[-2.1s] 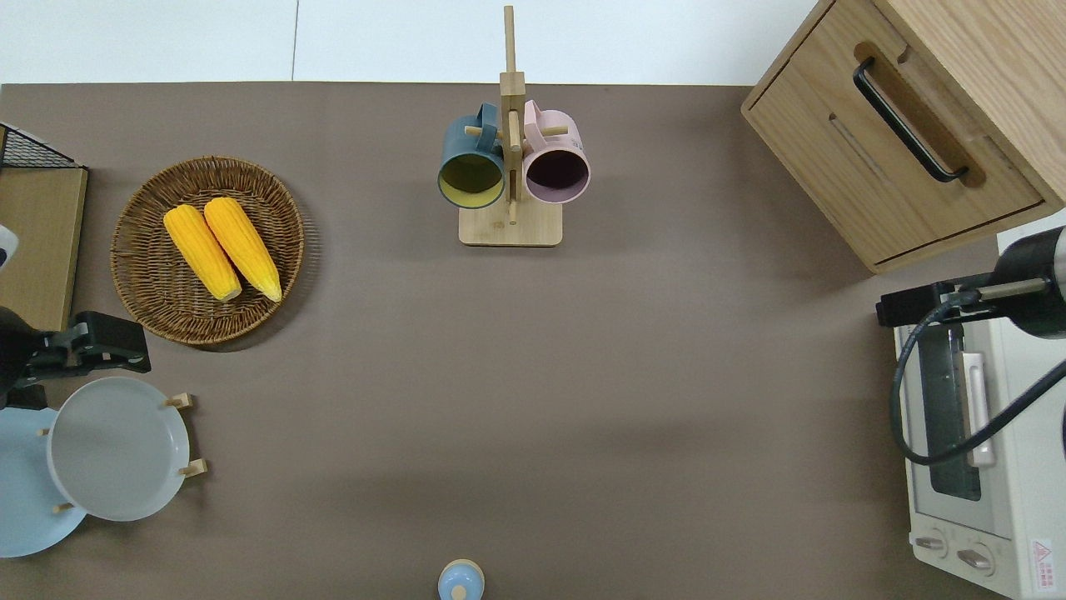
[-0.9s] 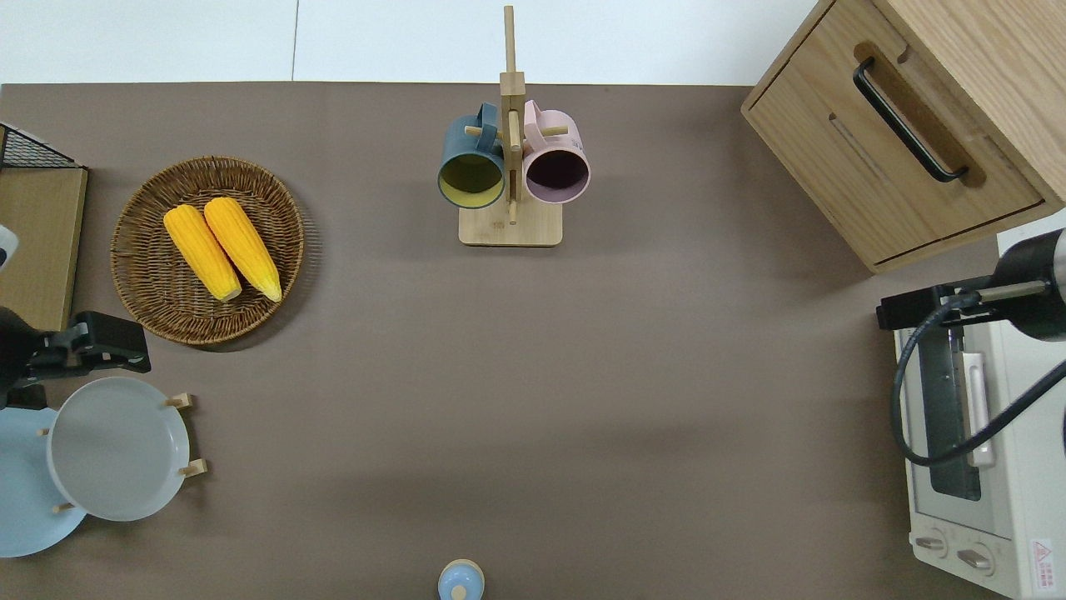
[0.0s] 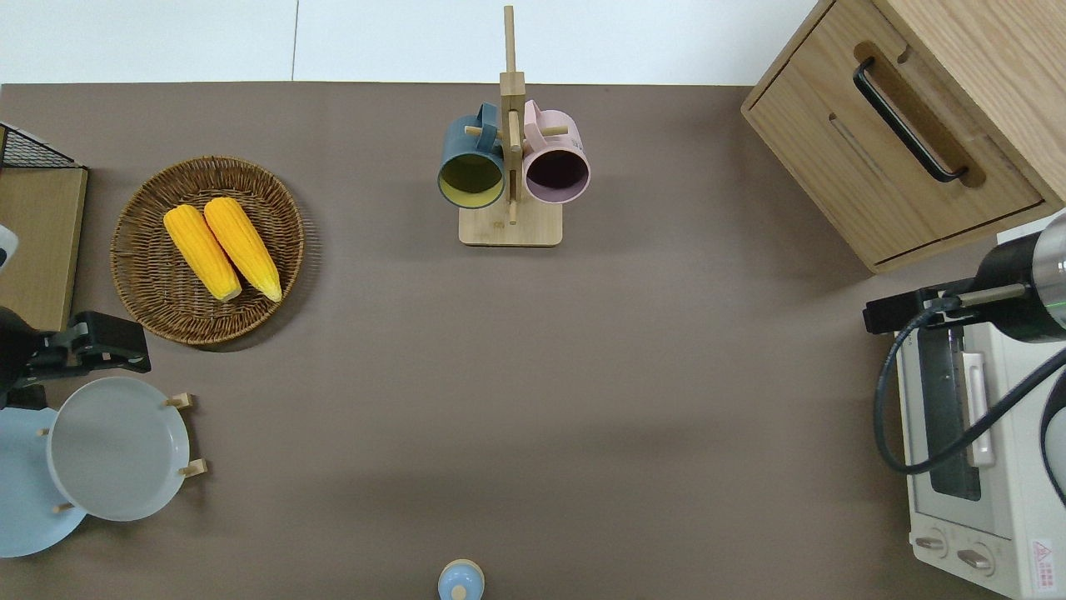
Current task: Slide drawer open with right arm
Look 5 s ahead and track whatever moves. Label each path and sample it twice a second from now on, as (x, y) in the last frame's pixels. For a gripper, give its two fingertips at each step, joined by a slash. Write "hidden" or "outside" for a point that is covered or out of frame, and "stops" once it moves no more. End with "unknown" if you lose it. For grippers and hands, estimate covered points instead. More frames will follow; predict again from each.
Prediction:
robot's right gripper: (964, 307)/(875, 320) (949, 294)/(862, 308) (938, 279)/(852, 298) (934, 266)/(851, 296) (927, 254)/(846, 288) (927, 253)/(846, 287) (930, 245)/(849, 282) (929, 232)/(845, 279) (919, 214)/(830, 263) (908, 196)/(825, 240) (893, 163)/(822, 202)

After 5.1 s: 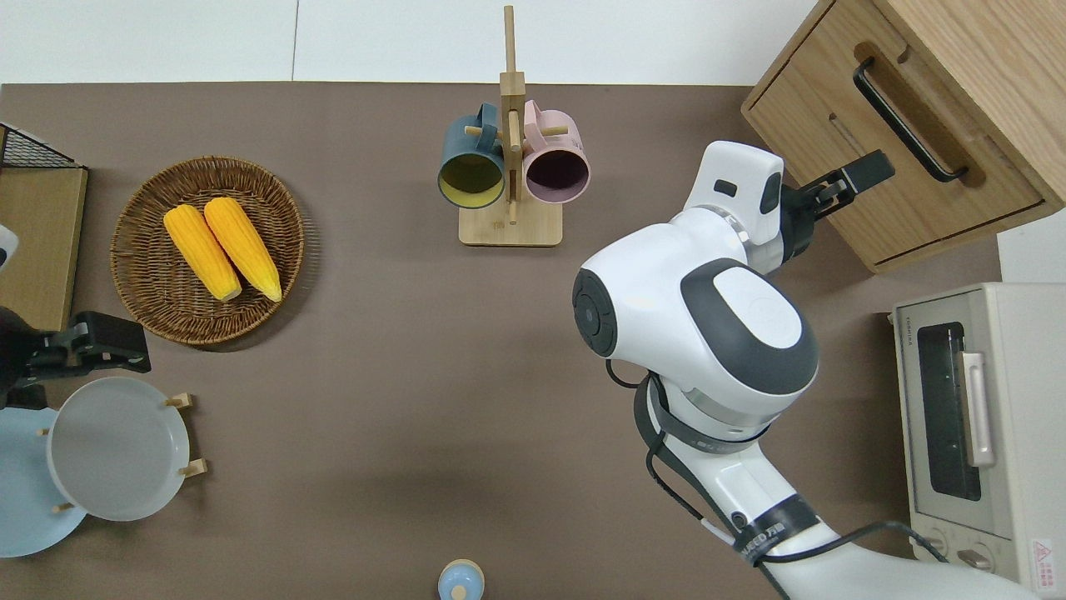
wooden drawer with black handle: (999, 67) (999, 67) (999, 67) (999, 67) (999, 67) (999, 67) (998, 67) (987, 75) (951, 99) (910, 128) (869, 156)
small green carton: hidden hidden hidden hidden hidden hidden hidden hidden (921, 144) (880, 173) (838, 203)
robot's right gripper: (889, 160)/(820, 199) (877, 149)/(816, 185) (889, 129)/(838, 168) (910, 114)/(863, 156) (927, 101)/(884, 142) (930, 101)/(907, 125) (924, 108)/(914, 117) (912, 116)/(903, 125) (868, 149)/(859, 157) (824, 181)/(816, 190) (776, 218)/(769, 225)

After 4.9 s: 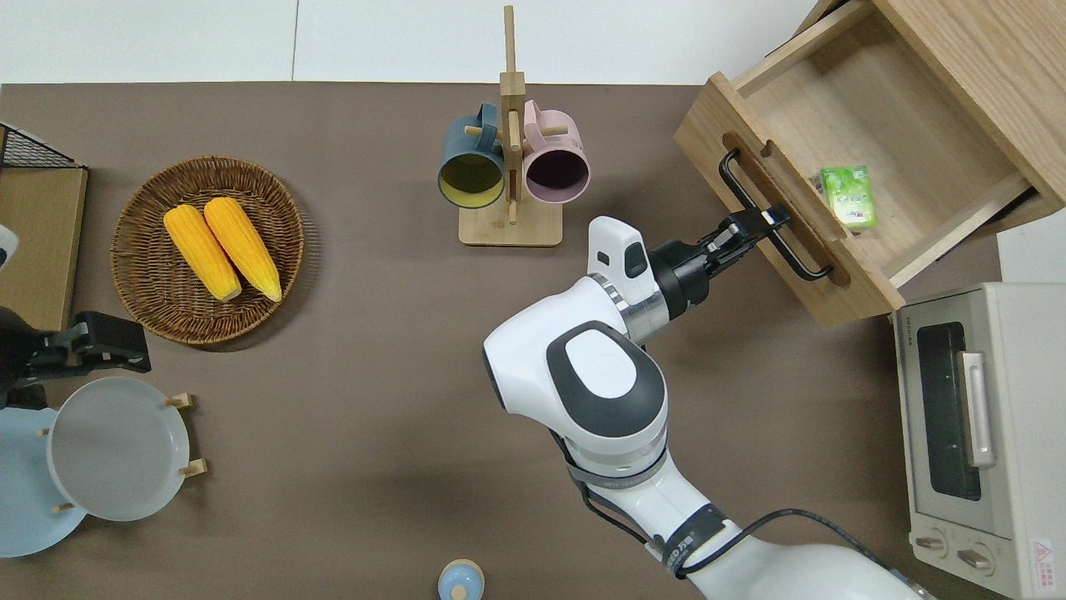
wooden drawer with black handle: (878, 150) (847, 172) (836, 180) stops
small green carton: (846, 197) (815, 221) (806, 230) stops
robot's right gripper: (787, 209)/(779, 217) (752, 237)/(744, 244) (743, 247)/(736, 255) (736, 251)/(724, 265) (730, 253)/(702, 289) (721, 260)/(691, 298) (710, 304)/(671, 343) (748, 342)/(675, 382) (796, 368)/(708, 401) (881, 367)/(790, 393) (935, 360)/(847, 375)

